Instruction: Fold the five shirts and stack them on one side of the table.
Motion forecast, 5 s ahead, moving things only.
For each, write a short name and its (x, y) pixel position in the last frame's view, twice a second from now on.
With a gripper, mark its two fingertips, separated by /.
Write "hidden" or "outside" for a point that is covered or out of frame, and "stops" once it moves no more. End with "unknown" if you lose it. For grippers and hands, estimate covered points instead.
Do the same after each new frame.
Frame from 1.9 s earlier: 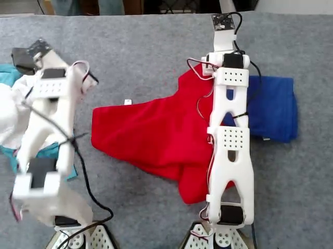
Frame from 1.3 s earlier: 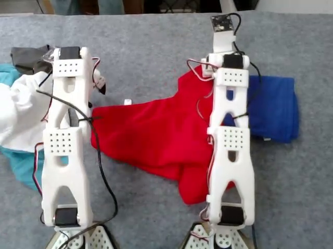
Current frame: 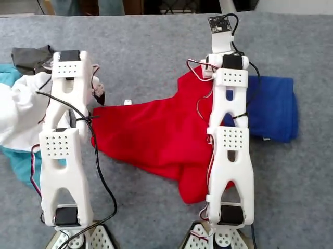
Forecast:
red shirt: (170, 132) (170, 132) (170, 132) (169, 131) (161, 121) (153, 65) (148, 75) (143, 86) (138, 96) (129, 82) (135, 93)
left gripper: (103, 105)/(89, 115) (106, 105)/(92, 113) (107, 105)/(95, 112) (99, 105)/(96, 109) (85, 70)/(82, 72) (41, 22)/(40, 26) (44, 32)/(42, 35) (48, 41)/(45, 44) (51, 50)/(48, 53) (43, 20)/(41, 23) (59, 61)/(56, 64)
right gripper: (207, 68)/(210, 70) (207, 68)/(210, 70) (207, 68)/(210, 70) (207, 68)/(210, 70) (209, 56)/(212, 57) outside outside outside outside outside (189, 9)/(193, 9)

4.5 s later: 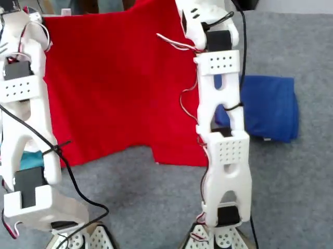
red shirt: (129, 82) (135, 93) (136, 103) (137, 113) (137, 117) (136, 119) (136, 120) (135, 120) (135, 121) (137, 123) (137, 124)
left gripper: (43, 20)/(41, 23) (59, 61)/(56, 64) (67, 104)/(64, 107) (75, 147)/(72, 149) (76, 159)/(73, 161) (75, 163)/(72, 165) (74, 163)/(68, 166) (75, 155)/(61, 161) (68, 133)/(53, 141) (73, 131)/(59, 139) (74, 131)/(60, 139)
right gripper: outside (189, 9)/(193, 9) (195, 47)/(199, 46) (201, 84)/(204, 83) (206, 112)/(209, 110) (209, 137)/(213, 136) (210, 147)/(214, 144) (203, 141)/(212, 134) (180, 125)/(191, 117) (178, 141)/(188, 132) (178, 143)/(188, 135)

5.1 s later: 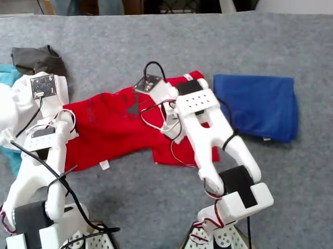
left gripper: (74, 131)/(60, 139) (76, 130)/(62, 138) (75, 126)/(61, 134) (74, 122)/(60, 130) (71, 122)/(58, 130) (69, 122)/(56, 130) stops
right gripper: (178, 143)/(188, 135) (179, 94)/(189, 88) (189, 85)/(199, 79) (195, 78)/(205, 74) (190, 87)/(201, 81) (194, 88)/(205, 83) (192, 95)/(202, 88) (189, 128)/(196, 118) (185, 161)/(189, 151) (183, 173)/(185, 163) (182, 170)/(185, 161)

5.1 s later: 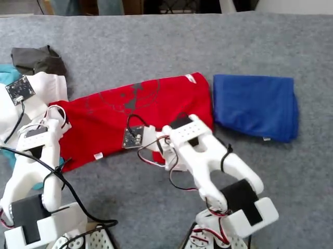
right gripper: (182, 170)/(185, 161) (182, 168)/(185, 158) (183, 166)/(185, 155) (182, 169)/(184, 162) (181, 161)/(182, 158) (176, 143)/(177, 140) (171, 124)/(172, 121) (166, 105)/(167, 102) (170, 109)/(171, 98) (173, 141)/(175, 131) (162, 127)/(165, 119)

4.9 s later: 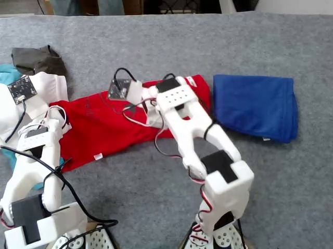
left gripper: (68, 121)/(55, 131) (68, 121)/(55, 131) (68, 122)/(55, 132) (68, 122)/(55, 132) (68, 122)/(55, 132) (68, 122)/(55, 132) (68, 122)/(55, 132) (60, 120)/(48, 129) (43, 121)/(30, 128) (41, 143)/(25, 148) (35, 146)/(28, 152)
right gripper: (163, 129)/(166, 120) (157, 122)/(161, 115) (161, 127)/(165, 120) (162, 129)/(167, 122) (168, 119)/(174, 113) (170, 116)/(176, 110) (152, 131)/(158, 125) (150, 122)/(156, 116) (148, 104)/(153, 98) (151, 107)/(157, 102) (159, 106)/(165, 100)

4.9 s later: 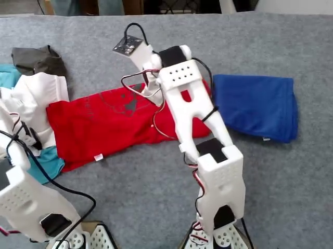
white shirt: (30, 112) (18, 91) (13, 87) (15, 93) stops
teal shirt: (26, 131) (13, 103) (7, 98) (7, 101) stops
left gripper: (41, 148)/(32, 155) (14, 136)/(10, 143) (5, 135)/(0, 141) (4, 92)/(0, 104) (64, 139)/(45, 145) (71, 152)/(56, 156) (72, 142)/(57, 147) (67, 154)/(54, 159) (54, 150)/(45, 156) (53, 148)/(39, 152) (62, 148)/(42, 151)
right gripper: (158, 106)/(164, 100) (162, 106)/(167, 100) (162, 97)/(168, 91) (186, 73)/(193, 66) (205, 83)/(212, 76) (205, 90)/(212, 82) (201, 91)/(208, 84) (198, 93)/(205, 85) stops

